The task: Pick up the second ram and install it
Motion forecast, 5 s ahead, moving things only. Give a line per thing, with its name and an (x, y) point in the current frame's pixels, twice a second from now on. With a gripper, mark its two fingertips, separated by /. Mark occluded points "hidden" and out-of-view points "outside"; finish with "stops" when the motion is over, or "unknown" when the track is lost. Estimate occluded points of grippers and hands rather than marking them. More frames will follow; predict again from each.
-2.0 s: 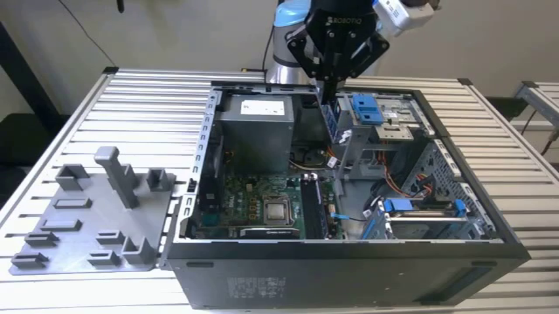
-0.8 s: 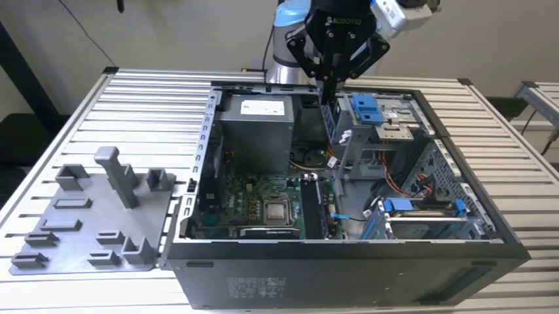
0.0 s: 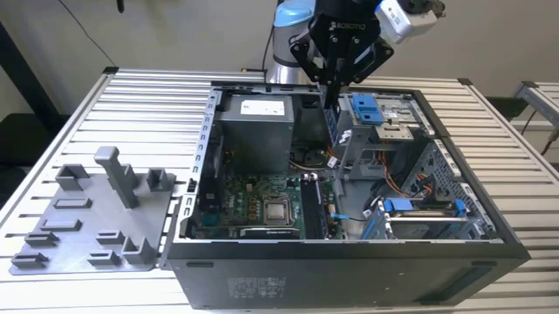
RAM stick: (331, 126) (331, 132) (331, 139) (331, 145) (331, 151) (331, 154) (331, 157) (331, 158) stops
gripper: (329, 104)/(326, 104) (330, 110)/(328, 110) (331, 118)/(328, 118) (330, 124)/(328, 124) (331, 128)/(328, 128) (330, 133)/(328, 133) (330, 136)/(327, 136) stops

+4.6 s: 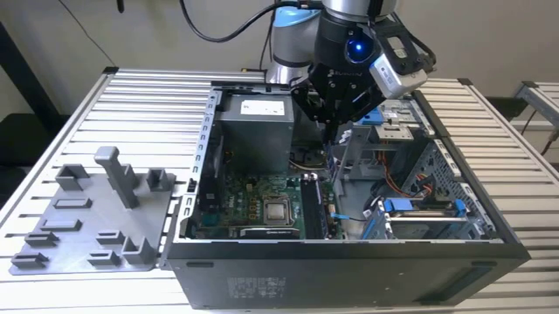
RAM stick: (330, 160) (330, 162) (330, 164) (329, 167) (329, 170) (328, 172) (327, 176) (326, 181) (324, 185) (323, 189) (320, 192)
gripper: (329, 139)/(326, 139) (329, 141)/(326, 141) (328, 143)/(326, 143) (327, 146)/(325, 146) (327, 149)/(325, 149) (327, 152)/(324, 152) (326, 155)/(323, 155) (325, 159)/(323, 159) (324, 163)/(322, 163) (323, 166)/(321, 166) (321, 170)/(319, 170)

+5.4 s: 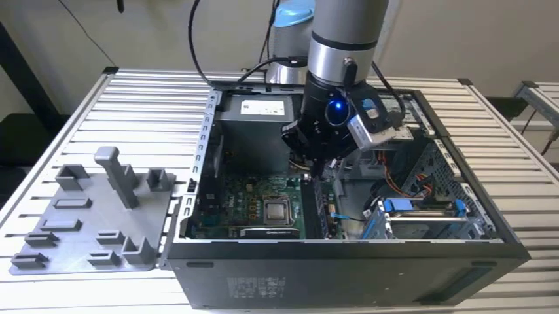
RAM stick: (318, 195) (317, 198) (316, 200) (314, 202) (314, 204) (313, 206) (312, 208) stops
gripper: (318, 173)/(316, 173) (317, 176)/(315, 176) (316, 180)/(314, 180) (315, 183)/(313, 183) (314, 186)/(312, 186) (314, 189)/(311, 189) (313, 192)/(311, 192) stops

